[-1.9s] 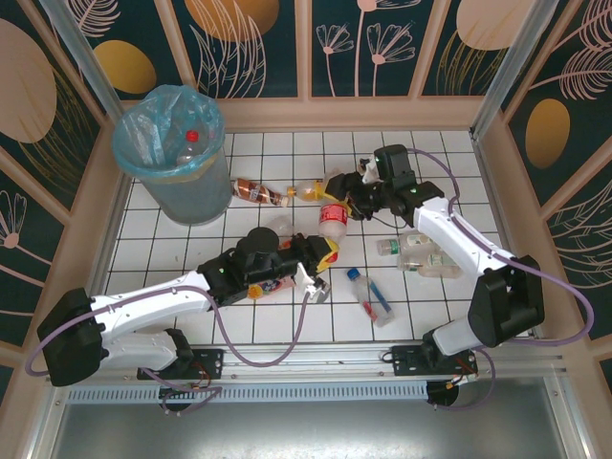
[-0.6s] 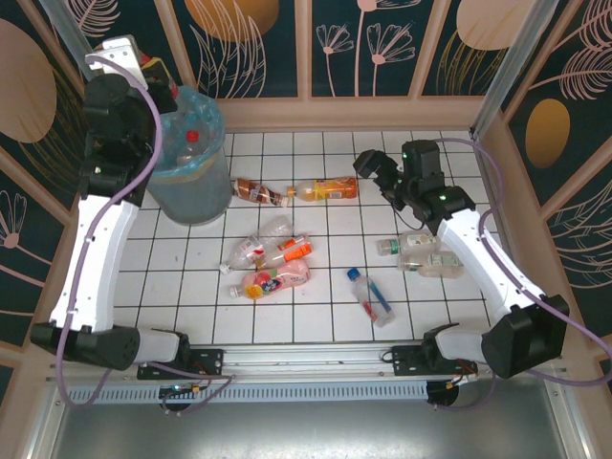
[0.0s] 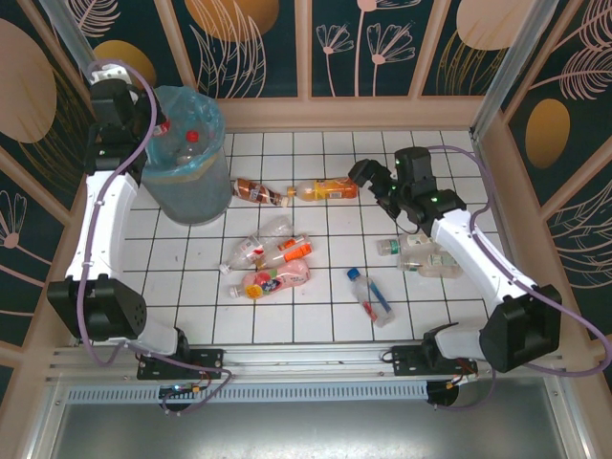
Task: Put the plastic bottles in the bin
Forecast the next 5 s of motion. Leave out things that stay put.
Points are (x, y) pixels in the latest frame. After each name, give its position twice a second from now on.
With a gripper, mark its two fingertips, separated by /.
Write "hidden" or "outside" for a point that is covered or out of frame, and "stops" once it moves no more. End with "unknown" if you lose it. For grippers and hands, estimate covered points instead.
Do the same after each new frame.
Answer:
clear cola bottle with red label: (161, 130) (168, 143) (170, 150) (172, 157) (174, 164) (176, 158) stops
clear bottle with red cap: (191, 157) (192, 158) (192, 164) (192, 170) (191, 176) stops
robot's left gripper: (134, 96)/(141, 93) (149, 113)/(156, 111) (161, 133)/(167, 131) (161, 137)/(168, 136) (163, 138)/(170, 136) (117, 109)/(148, 98) (144, 124)/(166, 119) (250, 186)/(270, 193) (258, 209)/(277, 217) stops
robot's right gripper: (354, 174)/(377, 196) (351, 178)/(374, 199) (342, 187)/(366, 206) (342, 187)/(366, 207) (341, 187)/(366, 207) (338, 186)/(363, 205) (332, 176)/(361, 182) (331, 206)/(353, 180) (324, 201)/(336, 171) (328, 208)/(336, 180) (331, 208)/(337, 191)

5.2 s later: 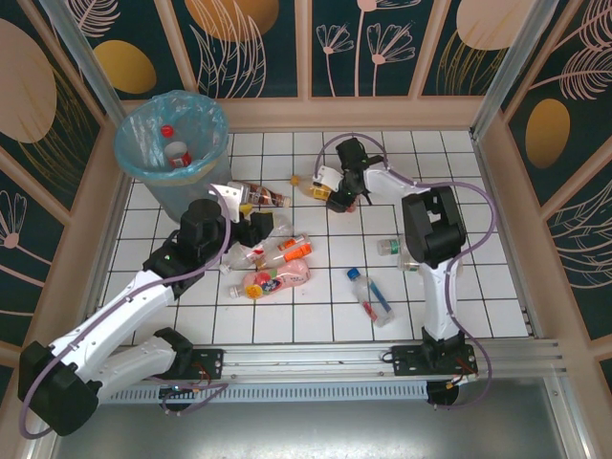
juice bottle with yellow label: (324, 192) (329, 174) (331, 184) (325, 194) (314, 200) (295, 208) (270, 175) (245, 142) (178, 113) (159, 153) hidden
robot's left gripper: (252, 206)/(271, 212) (240, 189)/(262, 193) (267, 144)/(286, 151) (293, 152)/(306, 164) (279, 162)/(290, 183) (282, 168)/(288, 179) (285, 171)/(288, 176) (231, 126)/(240, 128) (137, 65)/(150, 62) (136, 132)/(147, 129) (135, 139)/(159, 133)
robot's right gripper: (333, 204)/(338, 192) (336, 193)/(346, 181) (328, 205)/(334, 190) (322, 215)/(324, 198) (310, 221)/(312, 206) (299, 236)/(298, 221) (297, 235)/(297, 218) (295, 228)/(306, 192) (293, 232)/(304, 195) (290, 239)/(301, 202) (285, 250)/(295, 214)

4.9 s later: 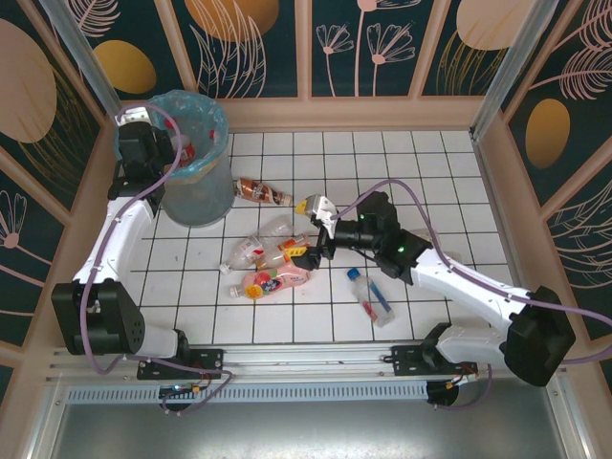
pink bottle with white cap: (272, 280) (272, 280) (272, 280) (272, 280) (272, 280) (272, 280) (271, 281) (274, 293) (274, 278) (295, 226) (309, 214)
clear bottle with orange label: (284, 252) (284, 252) (284, 252) (284, 252) (284, 252) hidden hidden (286, 255) (290, 258) (295, 263) (297, 264)
robot's left gripper: (138, 140)/(156, 135) (120, 96)/(132, 93) (178, 125)/(179, 125) (187, 142)/(187, 142) (189, 146)/(189, 146) (154, 119)/(166, 117) (175, 180)/(193, 183) (180, 187)/(199, 190) (178, 160)/(198, 169) (226, 148)/(241, 163) (290, 177)/(298, 192)
robot's right gripper: (285, 249)/(295, 213) (284, 247)/(295, 210) (281, 249)/(292, 213) (274, 250)/(284, 214) (272, 264)/(277, 227) (276, 286)/(273, 253) (280, 298)/(274, 267) (281, 299)/(276, 281) (283, 285)/(281, 270) (299, 241)/(300, 227) (309, 236)/(309, 221)

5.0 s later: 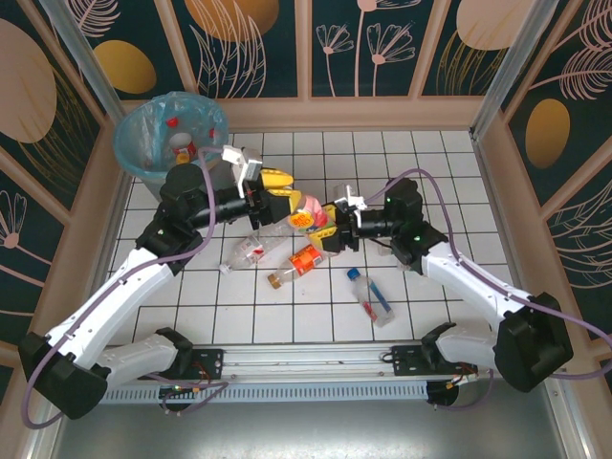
juice bottle with yellow label: (186, 175) (186, 175) (186, 175) (186, 175) (186, 175) (174, 178) hidden hidden hidden hidden hidden
pink bottle with white cap: (310, 214) (313, 212) (237, 113) (185, 119) (142, 142) (154, 146) (163, 146) (165, 146) (163, 145) (154, 143) (159, 146)
bin with blue liner: (178, 158) (178, 158) (178, 158) (178, 158) (177, 158) (169, 160) (163, 161) stops
robot's left gripper: (291, 178)/(299, 192) (295, 179)/(299, 186) (209, 84)/(220, 84) (131, 62)/(143, 60) (119, 105)/(129, 102) (129, 107)/(139, 105) (146, 109)/(156, 107) (147, 111)/(157, 109) (142, 110)/(152, 108) (127, 100)/(138, 98) (129, 101)/(139, 99)
robot's right gripper: (310, 236)/(310, 222) (311, 241)/(311, 214) (316, 221)/(331, 186) (316, 221)/(332, 188) (306, 230)/(322, 196) (296, 240)/(310, 206) (295, 238)/(311, 204) (297, 239)/(312, 205) stops

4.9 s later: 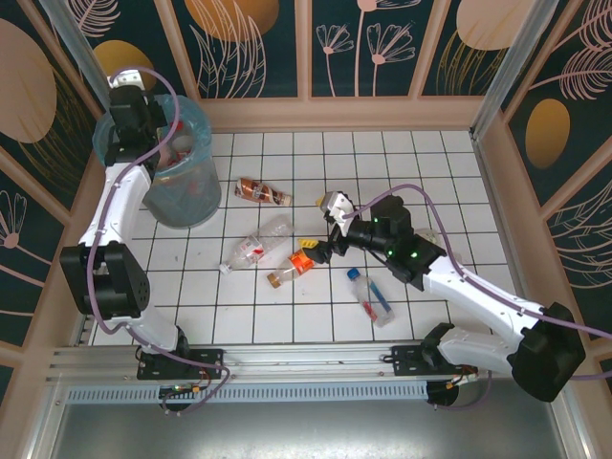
pink bottle with white cap: (158, 146) (162, 144) (161, 143) (164, 141) (163, 149) (164, 152) (164, 152) (164, 154) (167, 153) stops
robot's left gripper: (130, 99)/(140, 97) (129, 101)/(139, 99) (130, 104)/(140, 102) (133, 96)/(142, 94) (141, 116)/(150, 114) (139, 122)/(158, 118) (126, 93)/(134, 91) (150, 118)/(150, 118) (154, 116)/(155, 116) (163, 118)/(164, 118) (181, 123)/(181, 123)

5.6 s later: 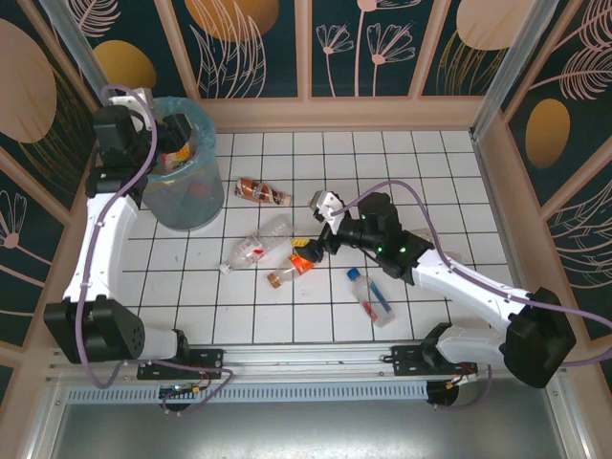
pink bottle with white cap: (174, 152) (176, 150) (176, 149) (177, 148) (181, 143) (181, 142) (181, 142) (181, 143) stops
clear bottle with orange label: (296, 264) (296, 264) (297, 268) (296, 262) (295, 217) (281, 215) (277, 214) (210, 121) (177, 104) (165, 126) (154, 148)
robot's left gripper: (162, 123)/(182, 118) (186, 150)/(206, 151) (201, 193)/(225, 200) (197, 185)/(221, 193) (228, 171)/(245, 190) (257, 183)/(261, 209) (263, 190)/(263, 194) (177, 89)/(189, 90) (134, 81)/(149, 77) (110, 110)/(135, 104) (129, 117)/(142, 114)
robot's right gripper: (292, 239)/(309, 206) (297, 257)/(305, 221) (303, 279)/(298, 245) (302, 276)/(299, 258) (297, 230)/(300, 209) (281, 227)/(281, 207) (272, 237)/(270, 213) (277, 210)/(294, 177) (281, 216)/(299, 185) stops

